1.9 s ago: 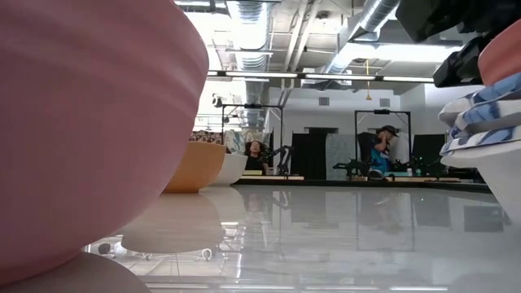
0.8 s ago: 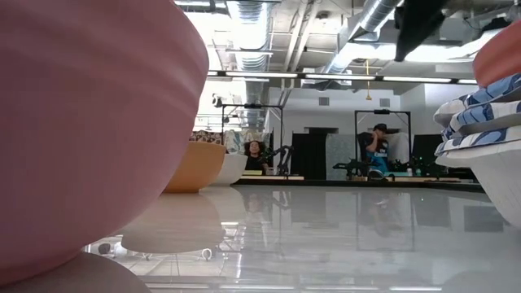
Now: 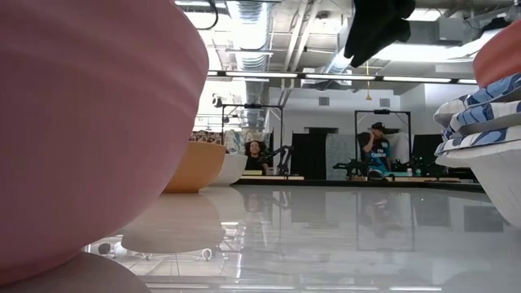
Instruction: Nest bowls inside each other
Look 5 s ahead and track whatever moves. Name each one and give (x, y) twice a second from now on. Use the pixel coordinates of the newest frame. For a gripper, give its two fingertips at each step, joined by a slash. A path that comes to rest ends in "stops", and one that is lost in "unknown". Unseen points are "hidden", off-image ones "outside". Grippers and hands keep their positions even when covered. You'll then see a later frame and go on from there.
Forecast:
teal bowl: hidden hidden hidden hidden hidden hidden hidden hidden (167, 96) (190, 82) (209, 86)
robot's left gripper: (151, 94)/(156, 92) (148, 103)/(156, 102) (149, 103)/(157, 103) (152, 134)/(159, 136) (153, 152)/(158, 155) (159, 160)/(159, 160) (159, 149)/(159, 149) (169, 112)/(169, 112) (172, 68)/(172, 68) (167, 62)/(167, 62) (171, 92)/(171, 92)
robot's right gripper: (343, 58)/(351, 67) (341, 61)/(350, 69) (340, 61)/(349, 69) (340, 61)/(349, 69) (341, 61)/(349, 69) (341, 62)/(349, 69) (340, 63)/(349, 70) (338, 67)/(348, 74) (333, 72)/(345, 78) (308, 57)/(320, 69) (297, 35)/(308, 48)

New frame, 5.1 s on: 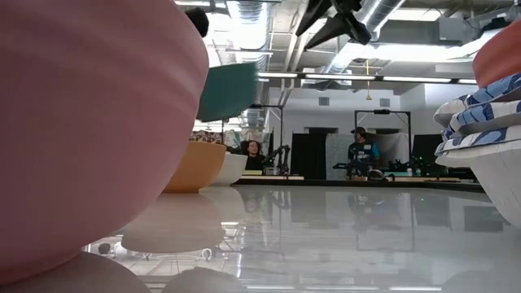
teal bowl: (212, 92) (247, 89) (253, 99) (251, 103) (255, 99) (260, 100) (267, 97) (270, 88) (275, 71) (279, 54) hidden
robot's left gripper: (178, 91)/(178, 91) (209, 90)/(209, 90) (212, 98)/(212, 98) (209, 99)/(209, 99) (215, 97)/(215, 97) (219, 96)/(219, 96) (225, 92)/(218, 95) (232, 86)/(207, 96) (227, 41)/(205, 54) (204, 3)/(195, 4) outside
robot's right gripper: (297, 34)/(308, 46) (297, 54)/(305, 61) (294, 73)/(307, 83) (283, 88)/(298, 98) (281, 85)/(296, 95) (292, 99)/(297, 102) (296, 101)/(296, 102) (295, 100)/(296, 101) (295, 98)/(295, 99) (307, 56)/(307, 56) outside

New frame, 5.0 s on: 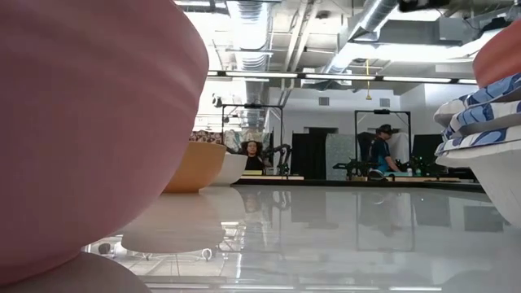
teal bowl: hidden hidden hidden hidden (501, 7) (500, 23) (498, 36) (494, 38) (492, 42) stops
coral bowl: (505, 59) (505, 59) (505, 59) (505, 59) (505, 59) (502, 60) (499, 60) (496, 61) stops
robot's right gripper: outside outside outside outside outside outside outside (519, 90)/(519, 91) (510, 97)/(509, 98) (516, 107)/(512, 111) (517, 105)/(512, 110)

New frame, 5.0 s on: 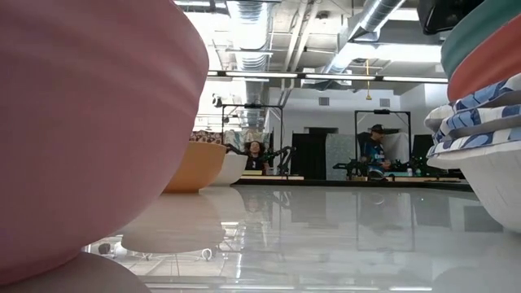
teal bowl: (494, 46) (506, 44) (509, 44) stops
coral bowl: (493, 64) (505, 67) (507, 67) stops
robot's left gripper: outside outside outside outside outside outside (149, 2)/outside (159, 13)/(161, 2) (171, 29)/(173, 21) (184, 55)/(187, 50) (211, 98)/(216, 98)
robot's right gripper: (517, 105)/(512, 110) (517, 94)/(504, 109) outside/(517, 113) outside outside/(519, 100) outside/(502, 73) (472, 45)/(458, 84) (445, 54)/(434, 88) (427, 59)/(418, 90) (406, 62)/(400, 91) (407, 60)/(397, 89)

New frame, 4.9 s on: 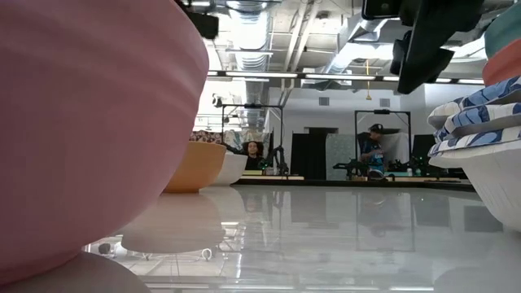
robot's left gripper: (194, 89)/(197, 89) (273, 12)/outside outside outside outside outside (137, 3)/outside (135, 16)/outside (127, 31)/(129, 11) (126, 31)/(125, 9) (121, 30)/(118, 5)
robot's right gripper: (406, 62)/(397, 91) (394, 43)/(384, 74) (375, 44)/(367, 73) (358, 45)/(352, 72) (324, 23)/(321, 53) (282, 25)/(283, 47) (273, 31)/(277, 49) (243, 60)/(251, 67) (218, 91)/(223, 92) (229, 74)/(222, 85) (181, 40)/(186, 60)

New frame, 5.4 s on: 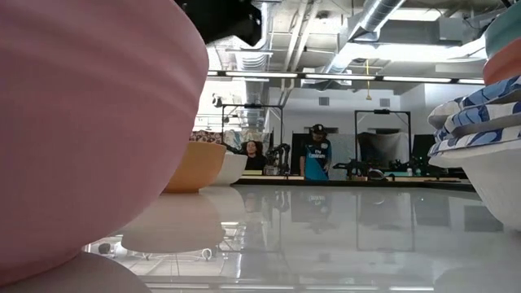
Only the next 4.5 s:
pink bowl: (85, 126) (85, 126) (85, 126) (85, 126) (82, 124) (73, 107) (86, 55) (141, 35) (208, 34) (255, 49)
robot's left gripper: (121, 30)/(118, 5) (91, 8)/outside (43, 65)/(3, 22) (60, 92)/(34, 46) (57, 152)/(32, 125) (37, 150)/(32, 145) (76, 83)/(76, 83) (155, 68)/(155, 68) (215, 58)/(215, 58) (234, 69)/(234, 69)
robot's right gripper: (152, 29)/(172, 59) (184, 38)/(207, 63) (267, 23)/(280, 45) (304, 27)/(314, 45) (301, 24)/(312, 43) (295, 19)/(306, 40) outside/(309, 21) outside outside (346, 1)/(359, 10)

